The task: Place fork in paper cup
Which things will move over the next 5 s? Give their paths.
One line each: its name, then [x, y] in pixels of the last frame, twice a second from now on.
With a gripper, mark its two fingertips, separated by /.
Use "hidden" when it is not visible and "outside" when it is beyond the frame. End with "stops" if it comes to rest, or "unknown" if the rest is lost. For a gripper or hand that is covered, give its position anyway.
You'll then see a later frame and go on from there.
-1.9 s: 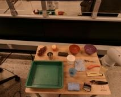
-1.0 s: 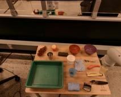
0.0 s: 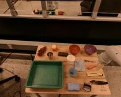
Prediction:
robot's right gripper: [97, 69]/[96, 56] [92, 64]/[92, 52] [92, 63]/[92, 52] [92, 63]/[92, 53] [91, 64]/[91, 54] [90, 64]/[90, 54] [90, 63]/[90, 55] [90, 63]/[90, 56] [90, 63]/[90, 56] [90, 62]/[91, 57] [91, 61]/[91, 58]

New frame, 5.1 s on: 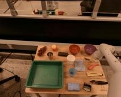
metal fork: [91, 60] [91, 60] [92, 58] [91, 56] [87, 56] [83, 56] [78, 56] [75, 59] [73, 58] [71, 57] [70, 57]
robot's right gripper: [91, 61]/[91, 58] [91, 60]/[91, 57] [92, 59]/[92, 56] [92, 57]/[92, 54] [88, 57]/[88, 54] [84, 57]/[83, 54] [79, 56]/[78, 54] [76, 59]/[75, 56] [73, 58]/[72, 55] [71, 57]/[70, 54] [70, 57]/[69, 55]

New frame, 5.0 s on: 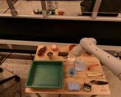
metal fork: [70, 57] [69, 56] [69, 56] [70, 56] [70, 57] [70, 57] [70, 57] [70, 57] [69, 59] [68, 60] [68, 60]
robot's right gripper: [70, 57]/[69, 55] [70, 57]/[69, 54] [70, 56]/[69, 54] [70, 57]/[69, 54] [70, 57]/[69, 55] [70, 58]/[69, 55] [70, 58]/[69, 55] [70, 58]/[69, 55] [70, 58]/[69, 56] [69, 59]/[68, 57] [69, 60]/[67, 57]

